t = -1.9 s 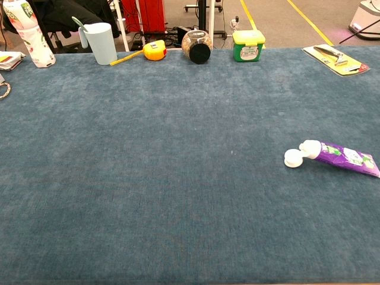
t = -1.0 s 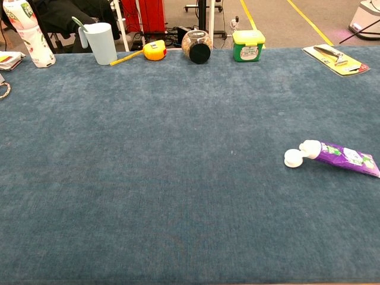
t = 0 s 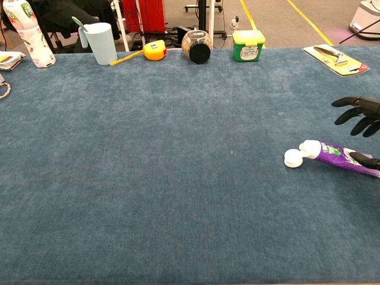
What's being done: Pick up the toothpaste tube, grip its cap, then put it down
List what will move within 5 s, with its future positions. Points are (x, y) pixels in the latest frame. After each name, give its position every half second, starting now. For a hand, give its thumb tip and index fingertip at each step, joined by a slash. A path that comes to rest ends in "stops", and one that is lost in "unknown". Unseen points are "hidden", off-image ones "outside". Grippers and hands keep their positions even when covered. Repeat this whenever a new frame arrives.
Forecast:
purple toothpaste tube with white flip cap: (336, 157) (336, 157) (334, 163) (334, 163) (336, 160) (336, 139) (327, 117) (302, 120) (282, 117) (275, 110) (259, 106)
left robot hand: outside outside outside outside outside outside outside outside (66, 85)/(95, 0) (92, 102)/(137, 11) (131, 105)/(173, 16)
right robot hand: (350, 154)/(332, 105) (330, 163)/(312, 126) (325, 172)/(308, 141) (326, 173)/(309, 145) (322, 166)/(313, 141) (318, 142)/(313, 118) (304, 120)/(301, 94) (277, 123)/(274, 94) (257, 119)/(255, 89) (249, 112)/(249, 81) (231, 104)/(235, 72)

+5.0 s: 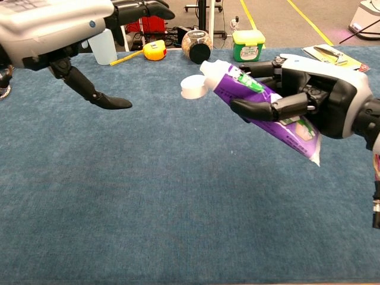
purple toothpaste tube with white flip cap: (259, 106) (243, 101) (237, 101) (242, 110) (245, 118) (245, 116) (245, 108) (241, 94) (245, 95) (248, 103) (250, 115)
left robot hand: (131, 105)/(173, 16) (154, 102)/(194, 12) (173, 98)/(212, 4) (178, 88)/(213, 0) (180, 84)/(211, 0) (176, 87)/(209, 0) (170, 91)/(205, 2) (173, 99)/(211, 9) (179, 94)/(215, 6) (174, 81)/(207, 1) (179, 76)/(211, 1)
right robot hand: (231, 104)/(235, 72) (214, 99)/(220, 68) (208, 100)/(214, 70) (213, 110)/(217, 79) (216, 121)/(219, 87) (215, 118)/(218, 83) (214, 108)/(218, 75) (211, 93)/(216, 63) (215, 93)/(221, 65) (218, 102)/(223, 73) (218, 115)/(223, 83)

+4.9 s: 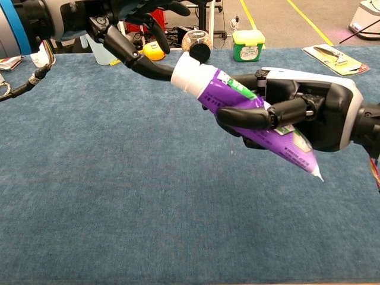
purple toothpaste tube with white flip cap: (251, 114) (250, 120) (253, 125) (244, 119) (242, 109) (245, 104) (246, 106) (246, 111) (251, 120) (265, 129) (289, 133)
left robot hand: (179, 76)/(210, 0) (181, 74)/(217, 5) (161, 15)/(195, 5) (164, 0)/(217, 28) (192, 0)/(242, 39) (220, 0)/(262, 38) (237, 0)/(274, 33) (251, 0)/(283, 32) (220, 0)/(253, 23) (172, 0)/(209, 12) outside
right robot hand: (218, 114)/(223, 83) (216, 121)/(222, 87) (223, 123)/(228, 94) (216, 117)/(222, 92) (215, 106)/(222, 83) (216, 100)/(224, 77) (216, 102)/(225, 79) (215, 105)/(226, 80) (221, 112)/(230, 88) (236, 123)/(242, 97) (262, 128)/(266, 102)

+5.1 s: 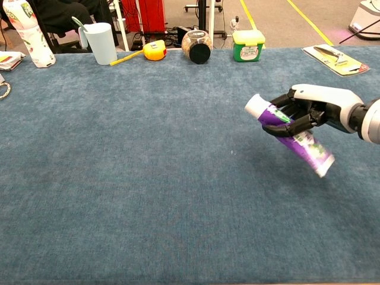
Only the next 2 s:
purple toothpaste tube with white flip cap: (290, 134) (271, 141) (269, 148) stops
right robot hand: (263, 128)/(267, 105) (273, 113)/(262, 97) (318, 72)/(305, 74) outside outside

